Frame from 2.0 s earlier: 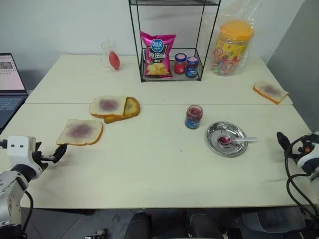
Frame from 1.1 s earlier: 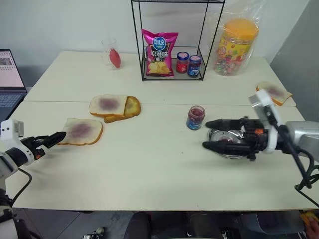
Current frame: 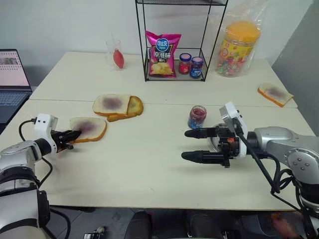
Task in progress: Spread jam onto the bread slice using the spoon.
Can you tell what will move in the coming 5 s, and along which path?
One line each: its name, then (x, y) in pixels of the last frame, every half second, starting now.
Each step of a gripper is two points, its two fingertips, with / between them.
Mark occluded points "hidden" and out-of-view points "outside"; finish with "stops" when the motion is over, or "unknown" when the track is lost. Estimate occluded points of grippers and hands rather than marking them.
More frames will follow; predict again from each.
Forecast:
white bread slice: (87, 129) (105, 125) (150, 150) (156, 151) (152, 153) (150, 153) stops
metal spoon: hidden hidden (239, 142) (239, 142) (238, 142) (236, 141) (235, 140) (234, 139) (233, 138) (233, 130) (233, 112)
left gripper: (82, 131)/(79, 134) (99, 124)/(97, 126) (145, 143)/(144, 145) (150, 139)/(152, 147) (148, 135)/(148, 152) (180, 123)/(180, 149) (192, 126)/(195, 154) (192, 122)/(197, 150) (192, 121)/(198, 148) (189, 120)/(197, 144) (182, 115)/(194, 134)
right gripper: (181, 155)/(184, 133) (192, 160)/(197, 141) (193, 168)/(200, 149) (196, 168)/(205, 151) (212, 160)/(223, 151) (252, 145)/(252, 150) (248, 130)/(249, 140) (247, 127)/(248, 137) (247, 128)/(247, 135) (248, 119)/(248, 124) (250, 97)/(249, 102)

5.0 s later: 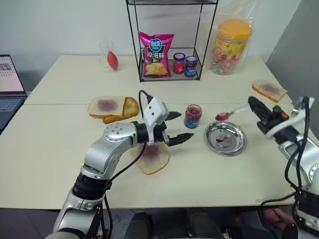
metal spoon: (233, 112) (205, 99) (206, 102) (200, 107) (196, 111) (198, 108) (199, 106) (201, 106) (202, 105) (203, 103) (207, 98)
left gripper: (182, 115)/(194, 134) (160, 116)/(173, 133) (157, 116)/(171, 133) (157, 116)/(171, 134) (157, 116)/(171, 134) (158, 115)/(172, 132) (159, 114)/(173, 131) (160, 114)/(173, 130) (160, 114)/(173, 131) (161, 111)/(173, 129) (163, 107)/(175, 126)
right gripper: (250, 97)/(249, 102) (216, 81)/(216, 87) (214, 84)/(215, 89) (199, 95)/(200, 98) (191, 100)/(193, 103) (197, 95)/(199, 98) (203, 89)/(205, 94) (209, 90)/(210, 95) (212, 88)/(212, 94) (213, 86)/(214, 91) (220, 81)/(220, 87)

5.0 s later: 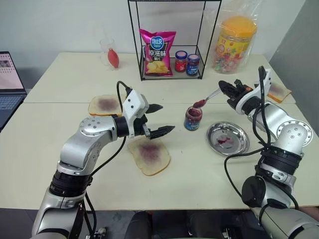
metal spoon: (207, 98) (193, 95) (160, 109) (149, 135) (147, 139) (150, 137) (153, 146) (152, 137) (150, 142) (148, 150) (148, 150)
left gripper: (163, 107)/(175, 126) (150, 98)/(162, 119) (116, 130)/(130, 151) (106, 161)/(122, 181) (109, 168)/(127, 188) (111, 166)/(129, 185) (113, 167)/(130, 186) (112, 166)/(129, 186) (115, 166)/(131, 186) stops
right gripper: (220, 81)/(220, 87) (207, 76)/(207, 82) (169, 88)/(170, 93) (149, 115)/(151, 119) (142, 122)/(145, 125) (148, 118)/(150, 122) (148, 128)/(151, 132) (147, 121)/(150, 125) (145, 125)/(147, 128) (141, 136)/(142, 139) (140, 137)/(139, 140)

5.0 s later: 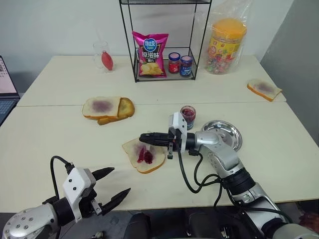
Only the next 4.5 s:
metal spoon: (148, 150) (151, 137) (152, 142) (150, 147) (147, 145) (146, 142) (149, 136) (170, 130) (203, 130) (230, 129)
left gripper: (115, 168)/(131, 188) (115, 166)/(131, 186) (116, 166)/(131, 187) (115, 167)/(131, 188) (115, 167)/(131, 187) (113, 166)/(128, 186) (104, 158)/(117, 180) (107, 138)/(117, 162) (140, 133)/(145, 157) (167, 130)/(168, 155)
right gripper: (140, 137)/(139, 140) (144, 125)/(144, 128) (146, 125)/(147, 128) (144, 128)/(146, 131) (142, 126)/(144, 129) (141, 124)/(143, 127) (145, 116)/(147, 119) (170, 110)/(172, 113) (210, 113)/(211, 117) (242, 115)/(243, 120)

